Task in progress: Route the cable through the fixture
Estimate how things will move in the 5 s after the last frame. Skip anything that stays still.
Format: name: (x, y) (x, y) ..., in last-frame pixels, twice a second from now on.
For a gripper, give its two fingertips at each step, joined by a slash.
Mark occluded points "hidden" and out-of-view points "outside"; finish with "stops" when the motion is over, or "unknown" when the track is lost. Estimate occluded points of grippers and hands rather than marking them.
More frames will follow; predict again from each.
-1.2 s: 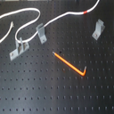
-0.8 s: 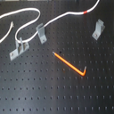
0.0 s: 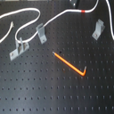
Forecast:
white cable with red band: (51, 20) (50, 20) (50, 19) (50, 19) stops
robot gripper: outside outside (101, 4)/(102, 3) (99, 6)/(101, 5) (98, 10)/(100, 8) (96, 13)/(98, 12) (95, 15)/(97, 14) (96, 17)/(98, 15) (97, 17)/(99, 16) (97, 16)/(99, 15) (95, 16)/(97, 15)

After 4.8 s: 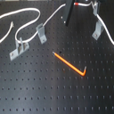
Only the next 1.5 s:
robot gripper: (95, 16)/(97, 14) (95, 17)/(97, 16) (93, 18)/(95, 17) (91, 19)/(93, 18)

